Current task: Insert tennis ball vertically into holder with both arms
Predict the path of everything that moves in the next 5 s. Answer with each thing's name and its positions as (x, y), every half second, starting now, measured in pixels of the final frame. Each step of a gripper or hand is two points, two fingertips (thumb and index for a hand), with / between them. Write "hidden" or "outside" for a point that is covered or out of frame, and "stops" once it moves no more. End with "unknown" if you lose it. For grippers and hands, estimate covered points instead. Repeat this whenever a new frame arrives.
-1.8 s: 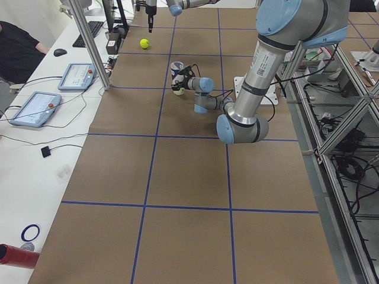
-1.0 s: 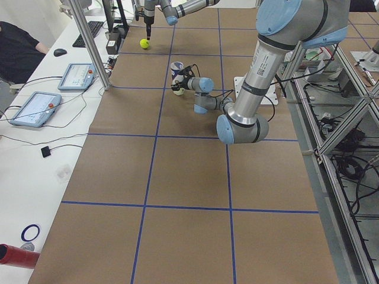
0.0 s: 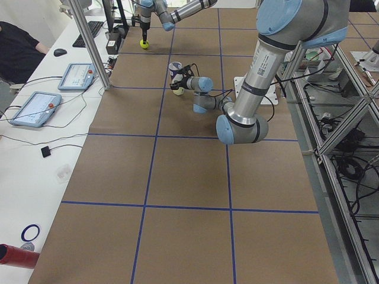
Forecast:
yellow tennis ball: (144, 44) (144, 44) (141, 41) (138, 38) (139, 37) (141, 36) (144, 36) (149, 37) (158, 41) (166, 50) (172, 60)
robot's right gripper: (145, 45)/(145, 38) (147, 49)/(147, 41) (147, 49)/(147, 43) (142, 44)/(142, 39) (139, 37)/(140, 33) (141, 37)/(142, 34) (146, 41)/(148, 38) (154, 43)/(156, 42) (159, 44)/(161, 43) (166, 51)/(168, 50) (174, 62)/(176, 60)

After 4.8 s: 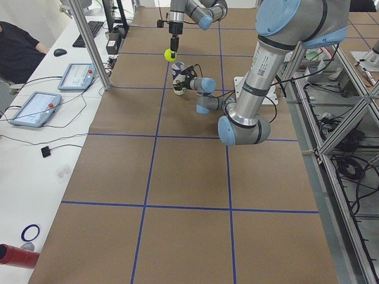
yellow tennis ball: (171, 55) (174, 65) (177, 75) (179, 81) stops
robot's left gripper: (174, 85)/(184, 79) (174, 86)/(184, 79) (174, 87)/(184, 80) (174, 87)/(184, 81) (175, 87)/(185, 81) (176, 88)/(186, 82) (182, 94)/(193, 87) (179, 107)/(191, 100) (155, 129)/(165, 119) (134, 153)/(144, 140) (135, 170)/(143, 154)
robot's right gripper: (172, 59)/(173, 57) (176, 63)/(178, 61) (177, 63)/(179, 61) (178, 62)/(181, 59) (179, 61)/(181, 58) (179, 60)/(182, 57) (179, 58)/(182, 55) (177, 43)/(181, 40) (179, 30)/(181, 27) (177, 19)/(176, 13) (178, 6)/(175, 2)

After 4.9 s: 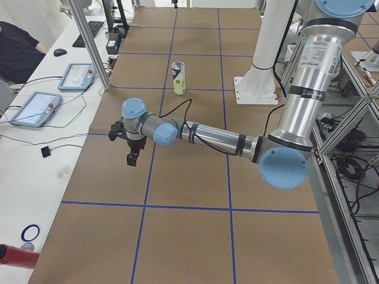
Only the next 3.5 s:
green-handled stick: hidden hidden hidden hidden hidden hidden (17, 11) (14, 24)
person's hand: outside outside outside outside outside outside (15, 7)/(19, 11) (15, 29)/(20, 32)
robot's left gripper: (135, 167)/(142, 151) (139, 188)/(147, 169) (145, 201)/(153, 181) (146, 203)/(154, 183) (147, 204)/(156, 183) (150, 208)/(157, 187) stops
robot's right gripper: (177, 8)/(174, 4) (184, 5)/(181, 1) (186, 6)/(183, 2) (187, 4)/outside stops

